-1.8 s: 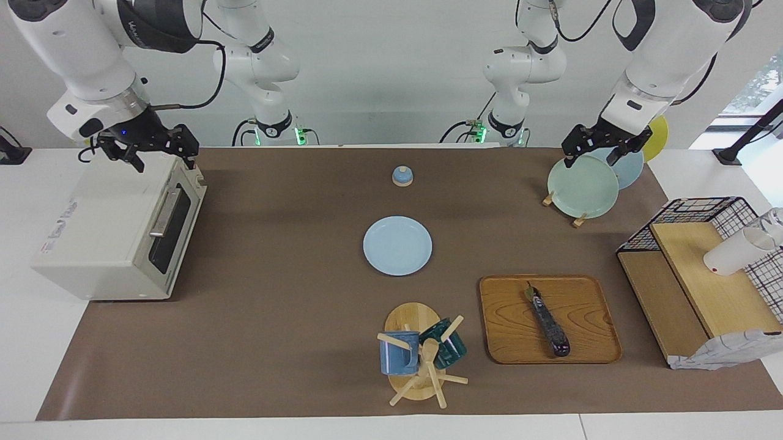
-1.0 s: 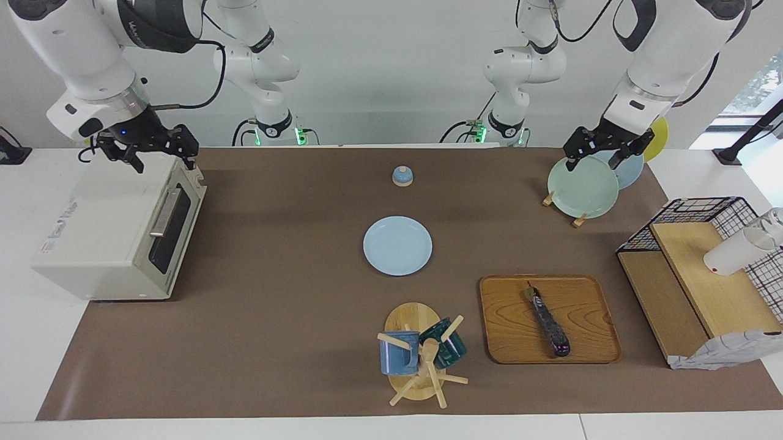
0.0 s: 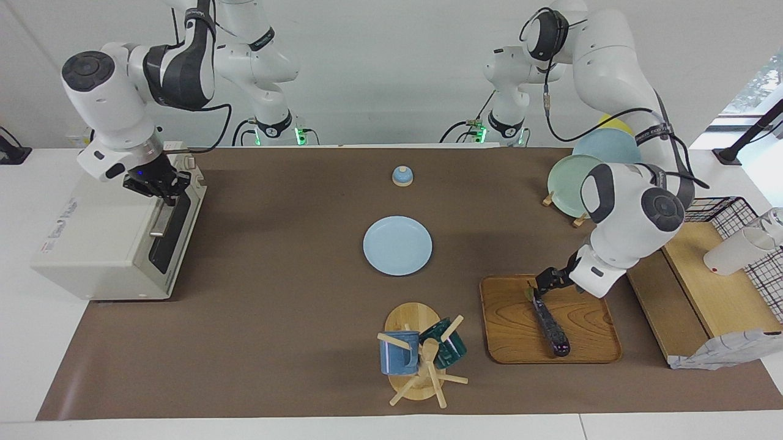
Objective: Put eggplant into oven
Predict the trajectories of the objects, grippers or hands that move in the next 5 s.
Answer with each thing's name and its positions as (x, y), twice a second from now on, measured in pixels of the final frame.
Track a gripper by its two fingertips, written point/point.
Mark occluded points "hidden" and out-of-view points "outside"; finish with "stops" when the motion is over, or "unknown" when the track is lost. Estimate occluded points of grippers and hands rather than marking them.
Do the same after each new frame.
dark purple eggplant: (549, 323) (549, 323) (550, 322) (551, 317) (513, 246) (425, 228) (405, 234) (403, 243) stops
oven door with glass window: (172, 230) (175, 230) (182, 231) (206, 241) (212, 246) stops
robot's left gripper: (544, 291)/(578, 289) (537, 322)/(571, 320) (537, 323)/(562, 321) (545, 318)/(555, 317) (509, 246)/(520, 245) (414, 228)/(425, 228) (396, 239)/(406, 239) (398, 241)/(421, 241) (516, 234)/(551, 232) (547, 195)/(584, 192) (544, 182)/(582, 180)
robot's right gripper: (171, 203)/(171, 203) (173, 207)/(174, 207) (201, 215)/(202, 214) (240, 239)/(240, 239) (250, 258)/(250, 258) (265, 256)/(266, 256) (277, 253)/(277, 253) (279, 253)/(283, 253) (325, 247)/(331, 247) (423, 239)/(440, 237) (415, 247)/(432, 245)

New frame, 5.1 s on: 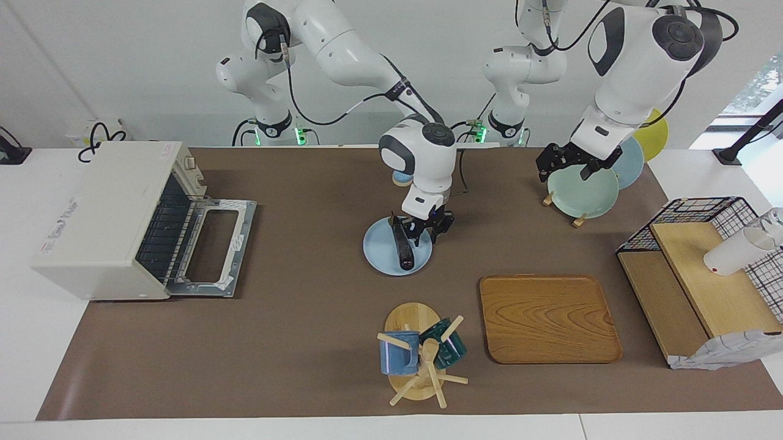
dark purple eggplant: (403, 244) (382, 246) (315, 243) (227, 232) (185, 226) (174, 226) (174, 228) (175, 229) (175, 229) (173, 228) (165, 225)
light blue plate: (398, 246) (379, 246) (313, 241) (226, 230) (184, 224) (175, 228) (175, 229) (176, 229) (176, 229) (174, 228) (166, 226)
robot's right gripper: (417, 246)/(432, 244) (421, 241)/(422, 241) (361, 240)/(362, 240) (253, 218)/(254, 218) (216, 216)/(217, 216) (198, 219)/(204, 218) (219, 219)/(233, 216) (268, 246)/(269, 246) (259, 247)/(260, 247) (250, 247)/(250, 247) (242, 241)/(242, 241)

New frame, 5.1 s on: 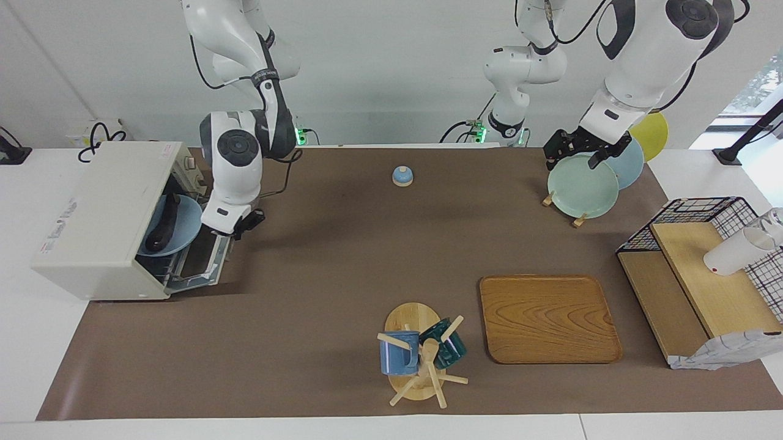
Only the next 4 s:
light blue plate: (165, 226) (147, 226) stops
oven door with glass window: (203, 240) (177, 231) stops
robot's right gripper: (235, 238)/(235, 237) (188, 218)/(189, 218) (154, 194)/(160, 193) (154, 177)/(185, 173) (157, 169)/(201, 167) (149, 167)/(195, 165) (144, 167)/(190, 166) (149, 171)/(194, 168) (151, 171)/(195, 169)

